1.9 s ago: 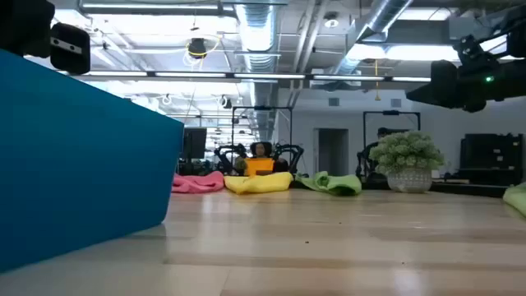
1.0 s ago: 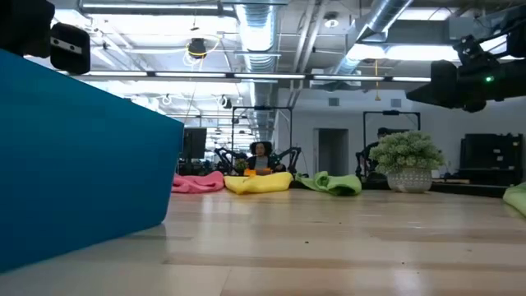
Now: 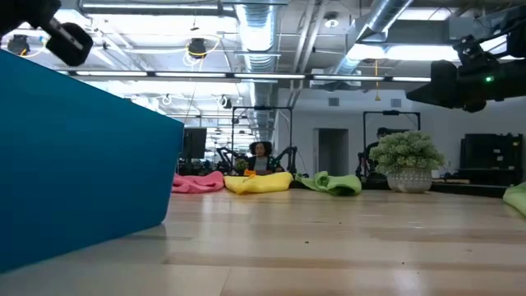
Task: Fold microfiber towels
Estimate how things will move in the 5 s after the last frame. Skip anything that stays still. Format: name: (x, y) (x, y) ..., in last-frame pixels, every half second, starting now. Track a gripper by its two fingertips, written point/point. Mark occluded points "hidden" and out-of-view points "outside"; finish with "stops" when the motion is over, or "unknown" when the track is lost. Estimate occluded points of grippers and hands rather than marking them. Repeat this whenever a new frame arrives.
robot's left gripper: outside (117, 14)/(117, 14) (123, 36)/(123, 33) (142, 8)/outside (163, 10)/outside (167, 19)/(175, 1) (166, 19)/(175, 2) (166, 20)/(174, 2) (172, 28)/(181, 10) (218, 116)/(231, 105) (225, 165)/(243, 154)
robot's right gripper: (406, 98)/(409, 99) (405, 98)/(408, 99) (405, 88)/(407, 93) (391, 33)/(396, 48) (311, 53)/(319, 61) (272, 97)/(274, 97) (264, 149)/(263, 147) (260, 168)/(257, 165) (273, 157)/(271, 156) (300, 58)/(300, 61) (317, 34)/(317, 37)

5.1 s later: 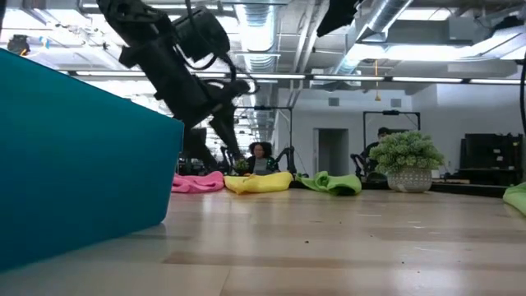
yellow microfiber towel: (259, 183) (259, 183) (259, 183) (259, 183) (261, 183) (255, 181) (240, 179) (231, 181) stops
robot's left gripper: (221, 169)/(239, 158) (230, 189)/(249, 179) (234, 191)/(252, 181) (236, 193)/(254, 182) (239, 193)/(248, 187) (246, 182)/(246, 182) (176, 143)/(176, 143) (124, 130)/(124, 130) (103, 124)/(103, 124) stops
robot's right gripper: (317, 33)/(317, 37) (317, 34)/(317, 38) (317, 34)/(317, 38) (317, 34)/(317, 38) (317, 34)/(317, 38) (315, 38)/(315, 42) (295, 71)/(294, 74) (260, 107)/(259, 109) (235, 157)/(231, 158) (239, 188)/(235, 187) (237, 191)/(236, 190)

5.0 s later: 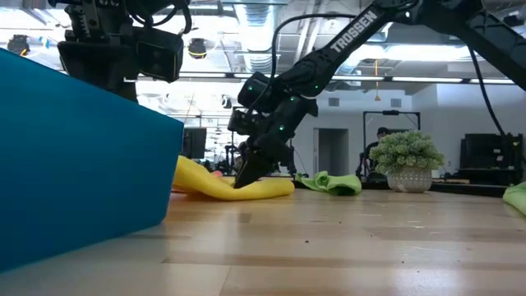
yellow microfiber towel: (227, 183) (228, 183) (228, 184) (228, 184) (228, 184) (228, 184) (225, 143) (234, 142) (229, 164) (228, 169) (228, 169)
robot's left gripper: (104, 128)/(104, 128) (106, 128)/(106, 128) (108, 130)/(108, 129) (109, 130)/(109, 130) (111, 131)/(111, 131) (111, 131)/(111, 131) (126, 124)/(126, 124) (160, 66)/(160, 66) (158, 86)/(158, 86) (159, 92)/(159, 92) (159, 92)/(159, 92)
robot's right gripper: (237, 191)/(236, 190) (238, 182)/(237, 182) (237, 179)/(234, 177) (236, 180)/(232, 177) (239, 187)/(236, 183) (237, 186)/(235, 184) (238, 107)/(237, 107) (268, 111)/(268, 111) (262, 151)/(260, 152) (258, 156)/(257, 157) (255, 152)/(252, 152)

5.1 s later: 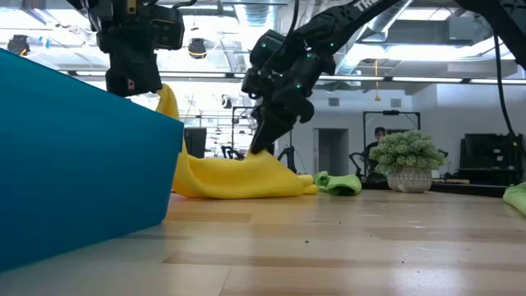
yellow microfiber towel: (228, 169) (236, 148) (254, 123) (271, 99) (265, 123) (263, 135) (268, 143) (273, 152) (271, 164) (270, 173) (270, 178)
robot's left gripper: (159, 92)/(159, 92) (176, 79)/(176, 79) (198, 42)/(198, 42) (208, 31)/(208, 31) (195, 54)/(195, 54) (164, 68)/(164, 68) (94, 83)/(94, 83) (146, 91)/(146, 91) (166, 133)/(166, 133) (182, 144)/(182, 144) (189, 159)/(189, 159)
robot's right gripper: (254, 152)/(252, 152) (255, 83)/(255, 83) (307, 42)/(307, 42) (317, 27)/(317, 27) (315, 47)/(315, 47) (335, 54)/(335, 54) (362, 55)/(362, 55) (378, 111)/(378, 111) (349, 130)/(349, 130) (342, 149)/(342, 149) (342, 154)/(342, 154)

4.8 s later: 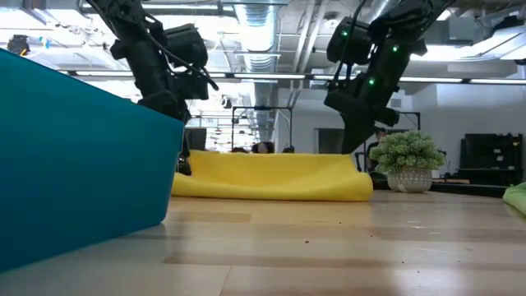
robot's left gripper: (187, 157)/(187, 157) (193, 153)/(193, 153) (191, 152)/(191, 152) (196, 155)/(196, 155) (192, 156)/(193, 157) (200, 132)/(197, 124) (197, 155)/(192, 152) (167, 186)/(160, 185) (183, 142)/(180, 139) (183, 178)/(182, 178) (166, 206)/(165, 205)
robot's right gripper: (344, 154)/(344, 154) (341, 154)/(341, 154) (339, 174)/(339, 174) (334, 172)/(338, 172) (331, 170)/(342, 170) (322, 115)/(327, 122) (343, 168)/(344, 171) (345, 204)/(346, 205) (349, 188)/(349, 190) (348, 188)/(348, 191) (355, 188)/(355, 190)

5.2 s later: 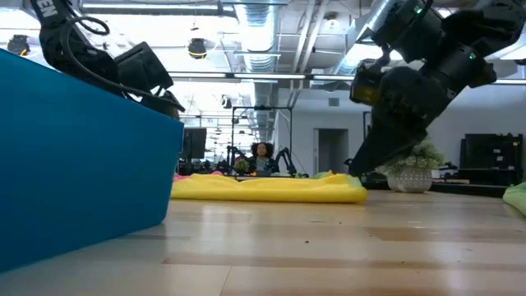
yellow microfiber towel: (266, 189) (265, 189) (265, 189) (265, 189) (266, 188) (268, 187) (270, 186) (269, 172) (268, 175) (268, 181) (266, 182)
robot's left gripper: (162, 196)/(160, 195) (167, 172)/(161, 171) (167, 181)/(145, 183) (158, 192)/(136, 198) (157, 207)/(139, 212) (148, 211)/(146, 212) (157, 185)/(157, 185) (181, 152)/(181, 152) (192, 156)/(192, 156) (197, 171)/(197, 171) (201, 166)/(202, 167)
robot's right gripper: (352, 170)/(352, 174) (359, 163)/(351, 163) (359, 193)/(347, 189) (357, 213)/(349, 208) (358, 214)/(352, 210) (356, 214)/(353, 212) (364, 183)/(363, 183) (353, 148)/(353, 149) (347, 152)/(347, 153) (348, 173)/(349, 174) (347, 173)/(352, 174)

